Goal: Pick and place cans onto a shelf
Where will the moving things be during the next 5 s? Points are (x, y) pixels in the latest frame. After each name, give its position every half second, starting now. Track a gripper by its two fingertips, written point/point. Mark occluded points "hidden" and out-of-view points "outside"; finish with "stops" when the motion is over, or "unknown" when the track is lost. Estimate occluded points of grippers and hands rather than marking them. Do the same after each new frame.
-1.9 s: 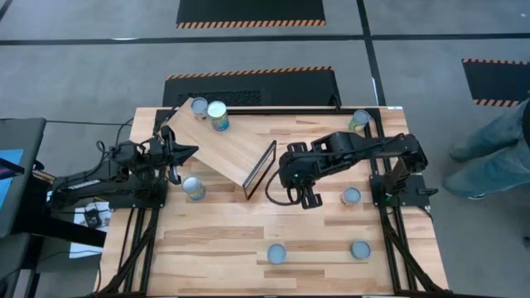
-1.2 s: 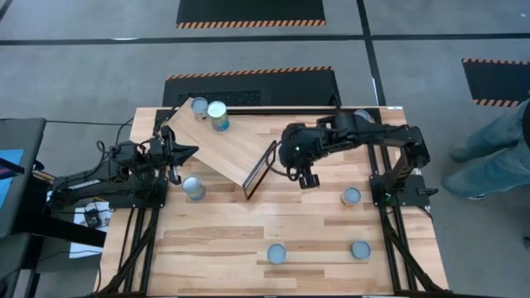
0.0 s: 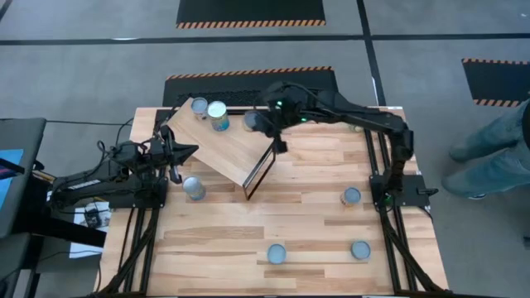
small orange-label can: (251, 122) (243, 127) (239, 129) (237, 131) stops
robot's right gripper: (254, 132)/(254, 131) (244, 133)/(243, 132) (239, 136)/(238, 135) (238, 139)/(238, 138) (236, 139)/(235, 136) (239, 140)/(238, 135) (283, 136)/(283, 136) (294, 148)/(294, 148) (292, 153)/(292, 153) (293, 151)/(293, 151) (325, 120)/(326, 119)

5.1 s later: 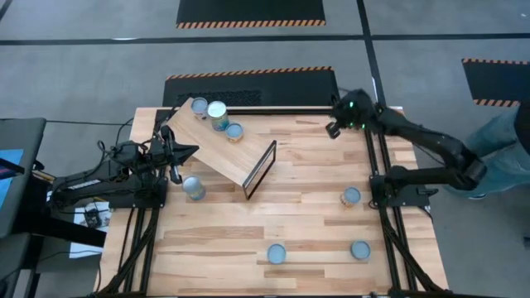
pink and green can: hidden (359, 121) (359, 121) (355, 120) (327, 116) (280, 123) (257, 139) stops
robot's right gripper: (334, 116)/(334, 116) (347, 115)/(352, 113) (351, 117)/(357, 115) (348, 118)/(348, 118) (328, 114)/(328, 113) (272, 123)/(272, 122) (259, 143)/(259, 141) (259, 143)/(258, 141) (256, 145)/(255, 137) (264, 140)/(264, 138) (277, 153)/(277, 153)

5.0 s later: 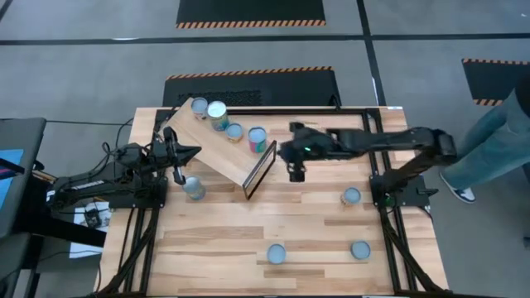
tall blue-label can: (194, 188) (194, 188) (194, 188) hidden hidden hidden hidden (203, 159) (206, 140) (206, 132) (205, 132)
robot's left gripper: (202, 148)/(202, 148) (211, 160)/(211, 160) (199, 178)/(200, 179) (194, 188)/(196, 193) (195, 186)/(198, 191) (196, 189)/(198, 192) (197, 196)/(197, 196) (196, 158)/(196, 158) (205, 137)/(205, 137) stops
robot's right gripper: (277, 153)/(277, 153) (295, 145)/(296, 145) (303, 141)/(303, 140) stops

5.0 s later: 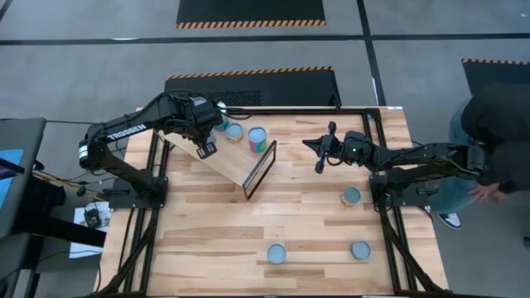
robot's left gripper: (204, 134)/(204, 134) (204, 133)/(204, 133) (204, 132)/(205, 133) (207, 123)/(208, 124) (224, 151)/(224, 151) (215, 169)/(215, 169) (196, 168)/(196, 169) (188, 166)/(188, 167) stops
robot's right gripper: (302, 141)/(303, 141) (302, 141)/(303, 141) (302, 141)/(303, 141) (302, 141)/(302, 140) (304, 145)/(304, 145) (302, 159)/(302, 159) (314, 182)/(314, 181) (331, 195)/(332, 194) (341, 202)/(347, 197) (346, 201)/(353, 194) (344, 201)/(353, 195)

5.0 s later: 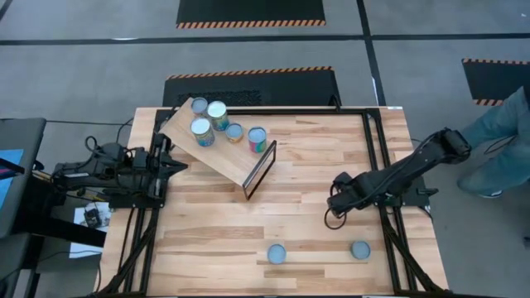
small orange-label can: hidden hidden hidden hidden (248, 217) hidden hidden hidden (235, 221) stops
robot's left gripper: (188, 166)/(188, 167) (188, 167)/(188, 167) (188, 168)/(188, 168) (188, 168)/(188, 168) (189, 169)/(189, 169) (189, 169)/(189, 169) (189, 169)/(189, 169) (190, 170)/(190, 170) (208, 187)/(208, 187) (218, 214)/(218, 214) (223, 224)/(222, 229)
robot's right gripper: (344, 201)/(353, 195) (342, 197)/(348, 193) (340, 197)/(341, 196) (308, 204)/(309, 203) (245, 224)/(245, 223) (234, 224)/(234, 223) (235, 227)/(234, 225) (239, 237)/(238, 231) (255, 227)/(255, 226) (282, 203)/(282, 202) (285, 193)/(285, 192)

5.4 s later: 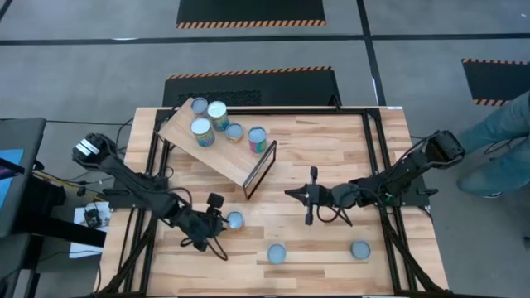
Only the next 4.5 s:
small orange-label can: (235, 221) (234, 220) (226, 217) (193, 157) (172, 119) (173, 120) (178, 121) (183, 122) stops
robot's left gripper: (229, 223)/(227, 229) (232, 224)/(230, 229) (226, 227)/(226, 227) (193, 157)/(193, 157) (175, 122)/(175, 122) (176, 132)/(176, 132) (181, 135)/(181, 135) (187, 127)/(187, 127) (190, 125)/(190, 125) (189, 123)/(191, 125)

